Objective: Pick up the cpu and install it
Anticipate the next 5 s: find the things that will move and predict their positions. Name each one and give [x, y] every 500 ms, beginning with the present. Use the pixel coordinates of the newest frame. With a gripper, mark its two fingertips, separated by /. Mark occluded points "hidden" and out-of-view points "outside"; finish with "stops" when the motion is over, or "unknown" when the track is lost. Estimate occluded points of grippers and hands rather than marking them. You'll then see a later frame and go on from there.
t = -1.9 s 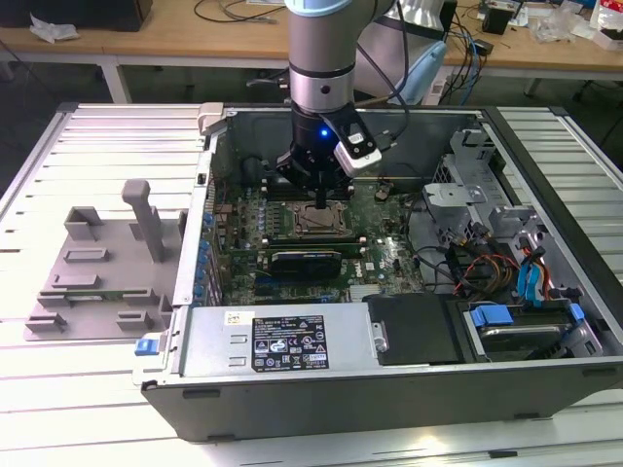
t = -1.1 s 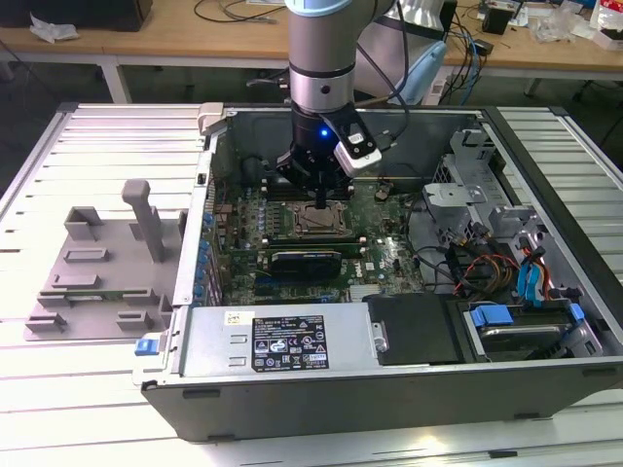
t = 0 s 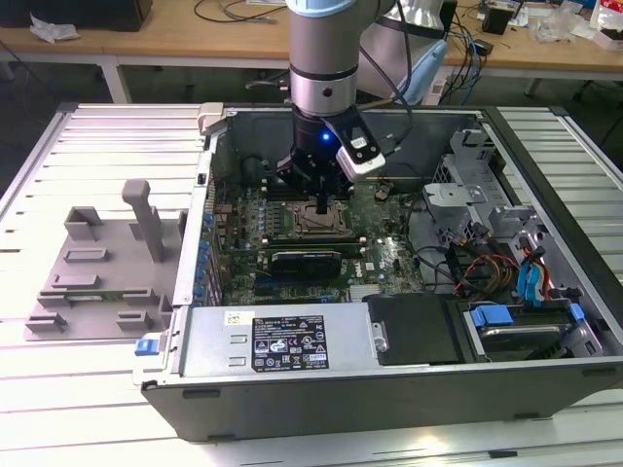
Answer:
gripper: [322, 211]/[322, 211] [323, 219]/[323, 219] [324, 225]/[324, 225] [320, 226]/[320, 226] [318, 227]/[318, 227] [313, 228]/[312, 228] [311, 229]/[311, 229] [307, 233]/[307, 233] [302, 237]/[302, 237] stops

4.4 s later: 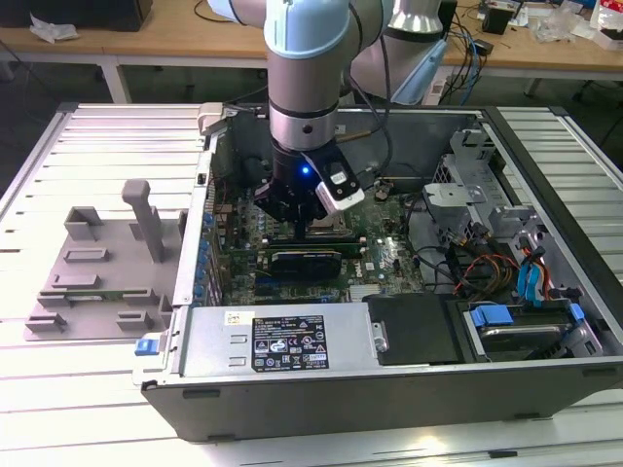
gripper: [301, 236]/[300, 236] [298, 237]/[297, 237] [297, 236]/[297, 236] [296, 237]/[296, 237] [295, 235]/[295, 235] [295, 230]/[295, 230] [296, 216]/[296, 216] [298, 211]/[297, 212] [307, 211]/[307, 211] [308, 216]/[307, 216] [311, 219]/[311, 219]

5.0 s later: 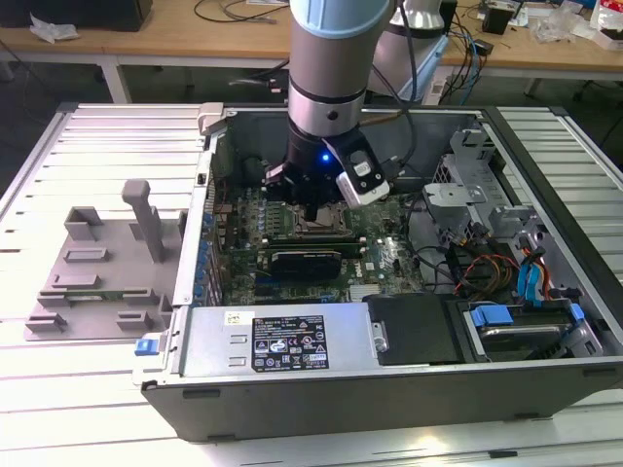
gripper: [311, 219]/[311, 219] [307, 226]/[306, 226] [303, 232]/[303, 232] stops

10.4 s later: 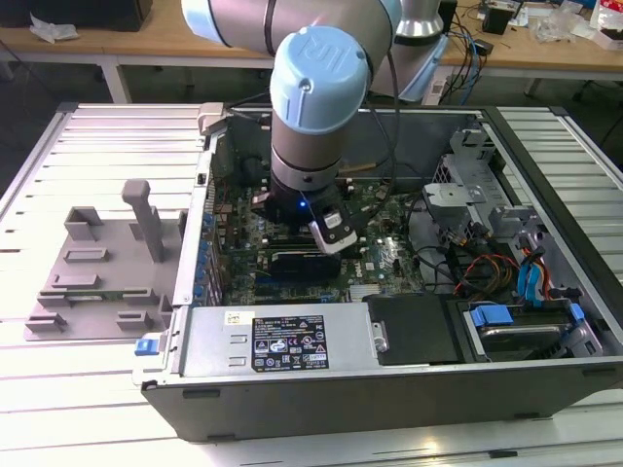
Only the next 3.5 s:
gripper: [296, 231]/[295, 231] [297, 228]/[296, 228] [305, 222]/[305, 222] [310, 218]/[310, 218] [324, 218]/[323, 218] stops

